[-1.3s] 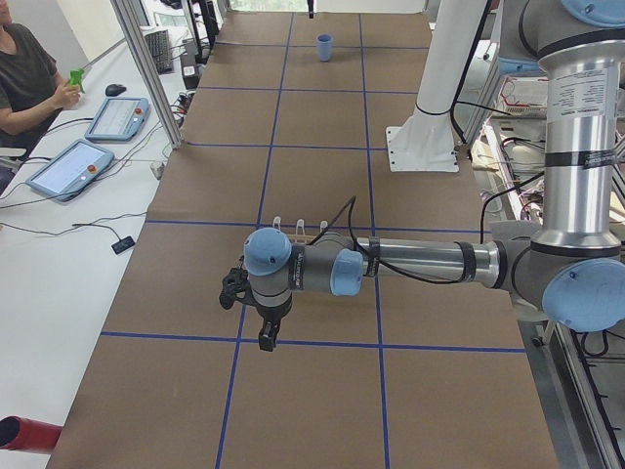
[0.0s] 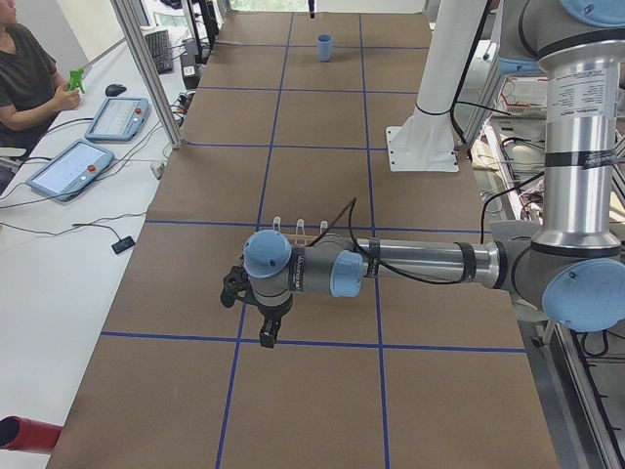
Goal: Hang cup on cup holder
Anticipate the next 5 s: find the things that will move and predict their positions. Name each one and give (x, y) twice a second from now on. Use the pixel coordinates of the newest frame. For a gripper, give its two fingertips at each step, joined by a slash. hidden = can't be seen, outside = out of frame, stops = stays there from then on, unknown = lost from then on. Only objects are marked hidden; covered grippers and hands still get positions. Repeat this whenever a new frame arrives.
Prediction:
light blue cup: (324, 48) (324, 48) (324, 48) (324, 48) (324, 48) (324, 48) (324, 48) (324, 47) (320, 44) (314, 41) (308, 42)
robot's left gripper: (273, 340)/(283, 306) (270, 339)/(279, 305) (266, 337)/(276, 304) (265, 340)/(275, 306) (267, 337)/(276, 303) (268, 333)/(277, 300) (268, 332)/(277, 298) (268, 333)/(277, 300) (267, 331)/(276, 297) (260, 315)/(268, 282) (254, 276)/(260, 245)
robot's right gripper: (310, 24)/(310, 16) (311, 26)/(310, 18) (310, 28)/(308, 21) (312, 35)/(309, 28) (320, 41)/(315, 35) (323, 44)/(317, 37) (324, 48)/(318, 42) (322, 49)/(320, 48) (317, 44)/(317, 44) (312, 40)/(312, 40) (305, 43)/(305, 43)

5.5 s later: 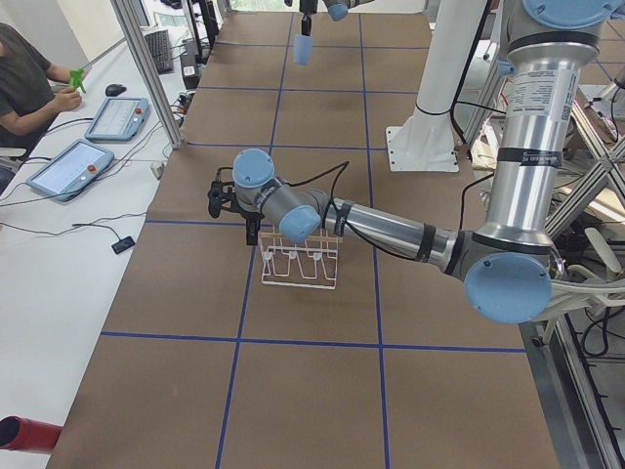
light blue cup: (303, 49) (305, 52) (308, 55) (313, 53) (322, 46) (329, 37) (335, 34) (338, 34) (342, 34) stops
robot's left gripper: (253, 237)/(256, 208) (267, 185)/(264, 158) (291, 145)/(286, 118) (311, 114)/(305, 87) (324, 95)/(317, 67) (338, 79)/(329, 53) (343, 68)/(334, 43) (346, 66)/(337, 42) (349, 64)/(339, 40) stops
robot's right gripper: (303, 52)/(303, 52) (304, 58)/(305, 58) (309, 62)/(310, 62) (319, 62)/(320, 63) (326, 56)/(327, 57) (334, 48)/(335, 49) (342, 47)/(343, 48) (346, 48)/(347, 49) (348, 49)/(348, 50) stops

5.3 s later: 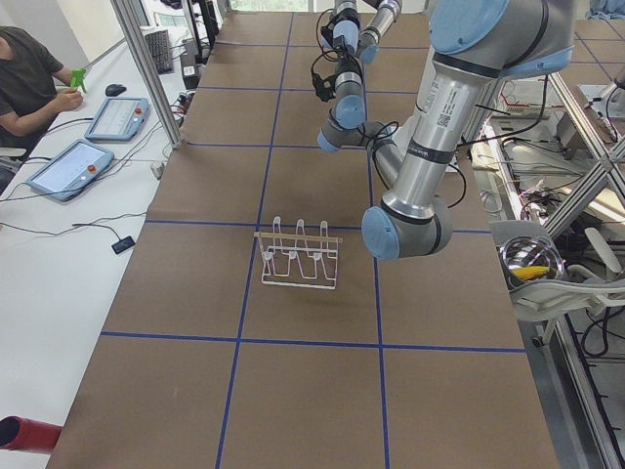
light blue cup: (346, 35) (345, 36) (344, 37) (324, 53) (304, 69) (280, 99) (253, 143) (238, 178) (254, 189) (270, 201) (279, 209)
robot's left gripper: (349, 57)/(340, 37) (348, 55)/(340, 38) (348, 56)/(340, 39) (341, 63)/(333, 45) (313, 77)/(307, 58) (287, 119)/(284, 97) (253, 157)/(253, 134) (237, 188)/(240, 166) (257, 201)/(260, 182) (271, 208)/(273, 189) (276, 210)/(278, 191)
robot's right gripper: (351, 50)/(352, 51) (346, 43)/(355, 57) (339, 37)/(351, 58) (320, 34)/(329, 55) (304, 38)/(309, 56) (285, 35)/(288, 47) (274, 33)/(276, 36) (273, 24)/(272, 18) (279, 19)/(278, 13) stops

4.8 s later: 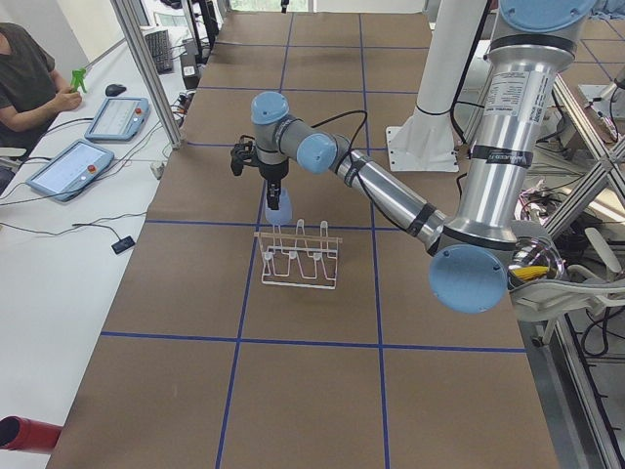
light blue cup: (278, 207) (279, 212) (280, 216) (281, 220) (283, 225) (283, 227) (282, 230) hidden hidden hidden hidden
robot's left gripper: (275, 209)/(277, 191) (276, 212)/(278, 194) (275, 220)/(277, 203) (276, 225)/(279, 207) (278, 226)/(281, 208) (280, 228)/(283, 205) (273, 232)/(282, 208) (257, 293)/(269, 264) (273, 323)/(283, 290) (273, 320)/(280, 286) (272, 318)/(279, 284)
robot's right gripper: (282, 19)/(281, 13) (282, 20)/(281, 14) (283, 20)/(282, 14) (283, 20)/(282, 14) (283, 20)/(282, 15) (283, 21)/(282, 15) (283, 21)/(283, 16) (286, 21)/(285, 15) (292, 19)/(290, 12) (298, 17)/(296, 9) (302, 15)/(299, 7)

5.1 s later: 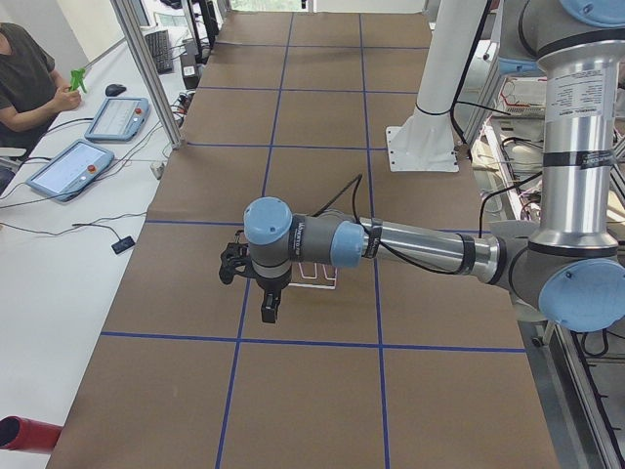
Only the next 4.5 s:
robot's left gripper: (272, 318)/(279, 284) (275, 324)/(281, 290) (276, 327)/(282, 292) (277, 328)/(282, 293) (277, 330)/(283, 296) (278, 335)/(283, 300) (276, 338)/(283, 303) (275, 334)/(282, 299) (287, 344)/(291, 308) (294, 350)/(295, 314)

